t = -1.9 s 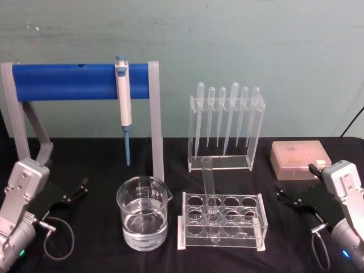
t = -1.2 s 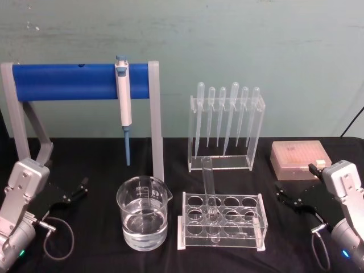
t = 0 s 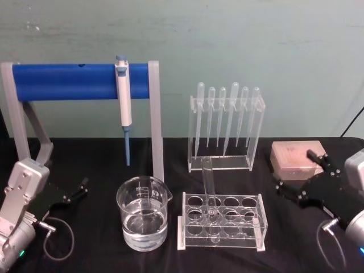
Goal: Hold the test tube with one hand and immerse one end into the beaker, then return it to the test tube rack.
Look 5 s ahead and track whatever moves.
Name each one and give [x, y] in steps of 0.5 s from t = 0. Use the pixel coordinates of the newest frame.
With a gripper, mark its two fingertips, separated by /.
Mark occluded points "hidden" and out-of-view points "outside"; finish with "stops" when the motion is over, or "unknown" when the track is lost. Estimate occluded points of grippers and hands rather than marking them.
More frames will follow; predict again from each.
glass test tube: [211, 200] [211, 200] [211, 200] [211, 200] [211, 200] [211, 200] [211, 200] [211, 199] [213, 198] [214, 194] [213, 177]
robot's right gripper: [275, 177]/[308, 155] [252, 210]/[275, 180] [222, 213]/[241, 185] [209, 209]/[226, 181] [200, 197]/[217, 172] [195, 196]/[212, 170] [195, 195]/[212, 170] [197, 191]/[209, 174] [202, 185]/[207, 179] [201, 184]/[206, 178] [201, 170]/[206, 162]

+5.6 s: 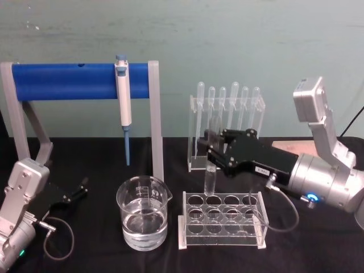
glass test tube: [212, 156] [188, 138] [158, 139] [146, 149] [147, 163] [148, 179] [148, 189] [149, 193] stops
robot's right gripper: [200, 144]/[206, 137] [176, 125]/[181, 118] [143, 127]/[148, 120] [133, 138]/[138, 131] [134, 152]/[139, 144] [135, 169]/[140, 161] [136, 180]/[141, 172] [137, 185]/[142, 177] stops

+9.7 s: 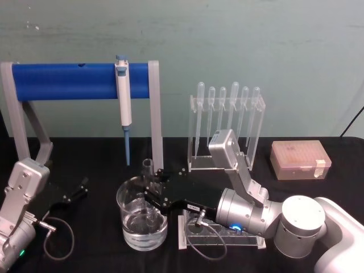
glass test tube: [149, 195] [149, 195] [149, 195] [149, 195] [149, 195] [149, 195] [149, 195] [149, 195] [149, 193] [149, 188] [149, 165]
robot's right gripper: [138, 185]/[143, 177] [138, 185]/[143, 177] [138, 185]/[143, 177] [138, 185]/[143, 177] [138, 185]/[143, 177] [138, 185]/[143, 177] [138, 185]/[143, 177] [138, 185]/[143, 177] [138, 185]/[143, 177] [137, 179]/[142, 172] [137, 155]/[142, 147]

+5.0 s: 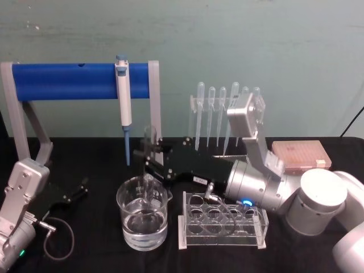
glass test tube: [149, 165] [168, 147] [208, 159] [229, 176] [226, 181] [222, 185] [219, 191] [218, 198] [217, 201] [217, 203] [219, 205]
robot's right gripper: [137, 155]/[142, 147] [156, 135]/[162, 127] [201, 151]/[207, 142] [221, 168]/[227, 160] [213, 169]/[219, 161] [211, 173]/[218, 165] [208, 182]/[214, 175] [208, 188]/[214, 181] [207, 192]/[213, 185] [207, 193]/[213, 186] [202, 196]/[215, 181]

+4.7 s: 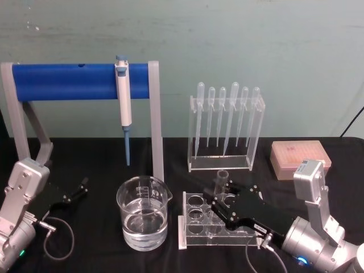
glass test tube: [217, 203] [220, 207] stops
robot's right gripper: [206, 193]/[213, 185] [200, 199]/[217, 178] [198, 202]/[221, 174] [201, 193]/[227, 164] [206, 180]/[235, 149] [243, 156]/[278, 133] [271, 168]/[307, 156] [272, 179]/[307, 169] stops

